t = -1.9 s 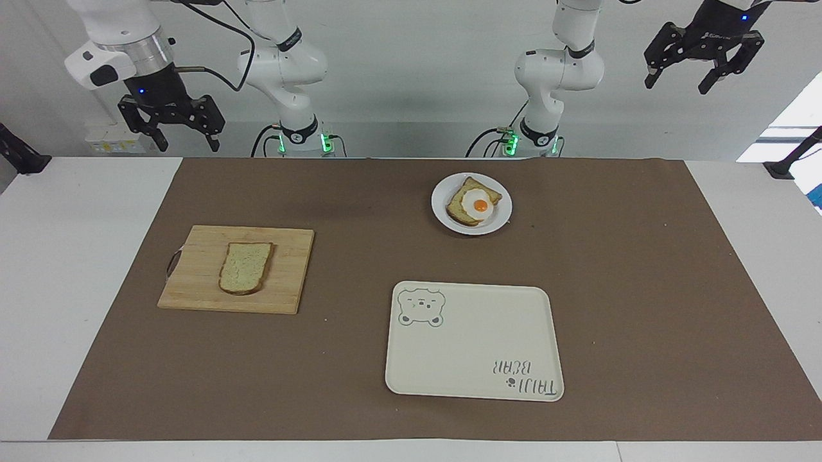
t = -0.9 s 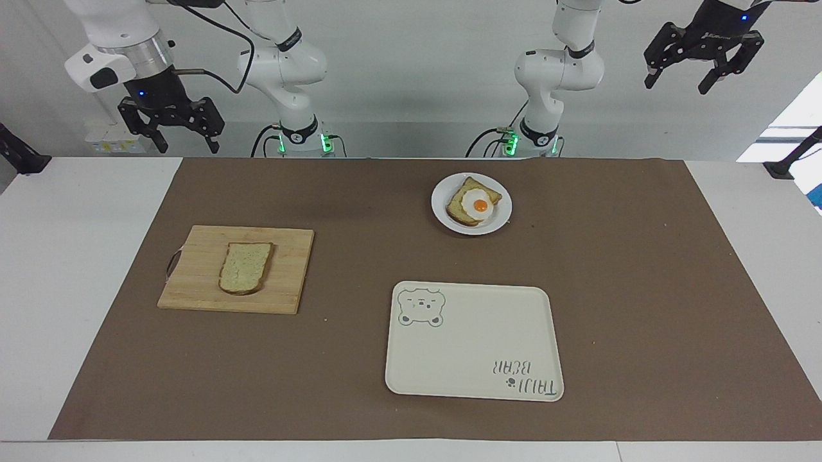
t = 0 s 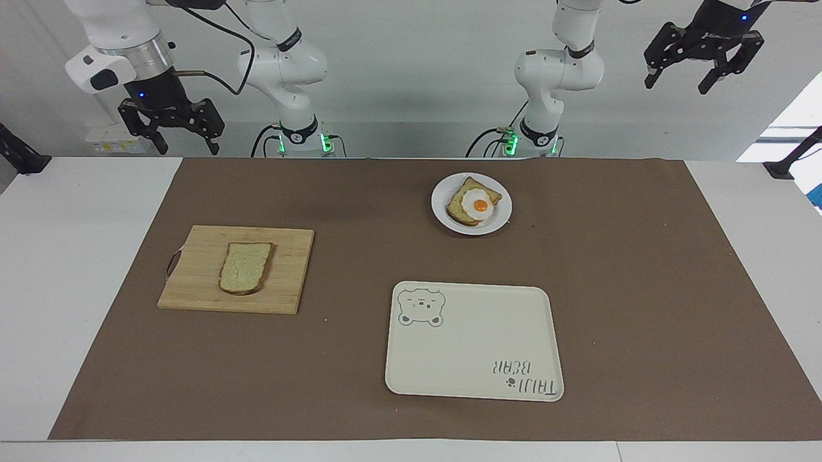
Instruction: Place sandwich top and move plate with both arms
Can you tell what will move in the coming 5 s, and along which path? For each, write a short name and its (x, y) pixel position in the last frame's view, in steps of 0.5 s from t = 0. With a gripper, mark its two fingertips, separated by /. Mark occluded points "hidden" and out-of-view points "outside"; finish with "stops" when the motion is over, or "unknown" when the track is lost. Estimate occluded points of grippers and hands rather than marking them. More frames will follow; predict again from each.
robot's right gripper: (166, 151)/(214, 151) (166, 151)/(214, 151) (165, 153)/(213, 153) (165, 157)/(213, 157) (165, 172)/(212, 173) (186, 213)/(229, 212) (192, 250)/(230, 246) (199, 261)/(233, 255) (210, 265)/(242, 260) (225, 267)/(239, 265) (230, 267)/(234, 267)

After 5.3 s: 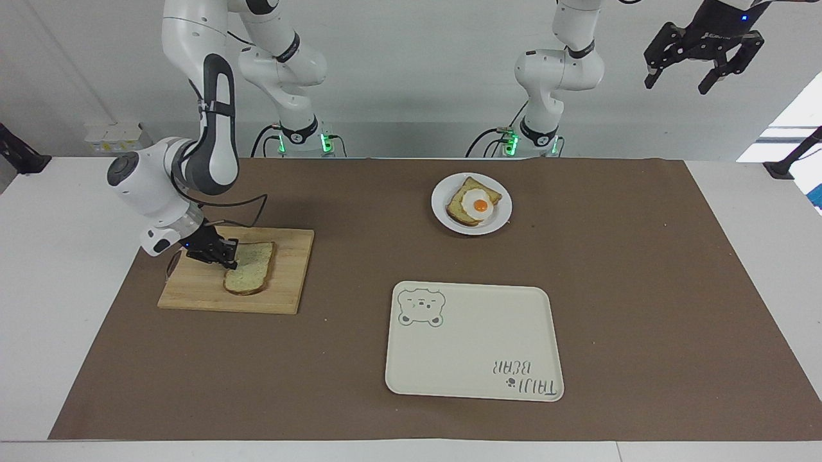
plain bread slice: (249, 267) (255, 262) (260, 249) (286, 238) (334, 232) (385, 224) (426, 215) (460, 210) (478, 206) stops
robot's right gripper: (231, 267)/(234, 267) (237, 263)/(239, 263) (238, 246)/(240, 245) (262, 237)/(264, 237) (308, 231)/(311, 230) (363, 222)/(366, 221) (408, 209)/(411, 208) (441, 208)/(444, 207) (461, 203)/(464, 203) (460, 200)/(463, 200) (444, 207)/(467, 204)

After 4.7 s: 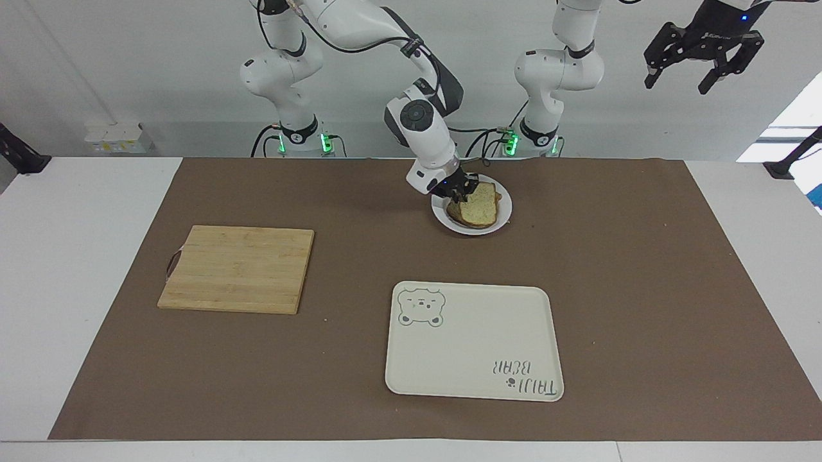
robot's left gripper: (651, 85)/(701, 90) (651, 85)/(701, 90) (642, 84)/(692, 89) (612, 102)/(655, 112) (566, 146)/(600, 160) (535, 174)/(560, 190) (527, 191)/(542, 206) (519, 201)/(531, 215) (512, 204)/(523, 217) (507, 206)/(517, 216) (506, 206)/(514, 215)
robot's right gripper: (458, 201)/(464, 200) (437, 210)/(466, 207) (413, 229)/(446, 226) (364, 231)/(400, 231) (334, 224)/(373, 226) (290, 197)/(330, 202) (251, 186)/(290, 195) (202, 159)/(243, 166) (183, 161)/(229, 164) stops

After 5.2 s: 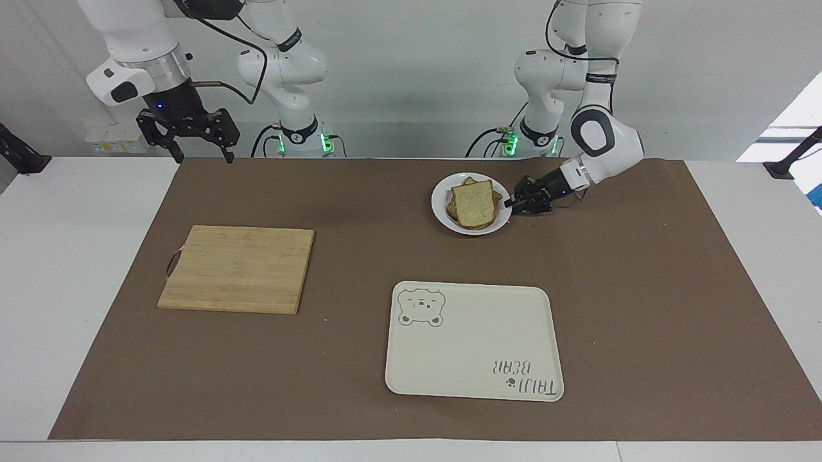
plain bread slice: (474, 204) (474, 204) (473, 204) (471, 203) (465, 203) (467, 216) (480, 251) (484, 287) (469, 319) (465, 333) (462, 334)
white round plate: (471, 203) (471, 203) (471, 203) (469, 203) (464, 202) (466, 215) (478, 250) (481, 285) (467, 316) (463, 331) (460, 332)
bread slice with fried egg: (474, 203) (474, 203) (474, 203) (471, 201) (466, 200) (468, 213) (480, 247) (482, 283) (469, 313) (465, 327) (462, 329)
robot's left gripper: (506, 207)/(512, 214) (505, 207)/(511, 213) (503, 208)/(506, 211) (503, 207)/(504, 208) (497, 203)/(498, 204) (504, 216)/(504, 217) (519, 250)/(520, 251) (527, 279)/(528, 280) (512, 309)/(513, 309) (507, 321)/(507, 322) (500, 322)/(502, 323)

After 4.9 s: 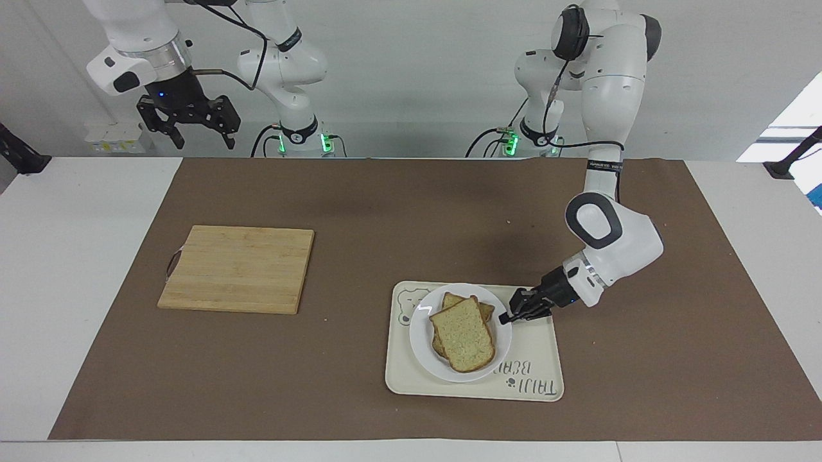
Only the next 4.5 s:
robot's left gripper: (503, 322)/(505, 323) (494, 319)/(507, 325) (505, 315)/(529, 325) (541, 288)/(576, 298) (618, 218)/(664, 227) (655, 144)/(705, 151) (656, 123)/(704, 129) (663, 123)/(710, 128) stops

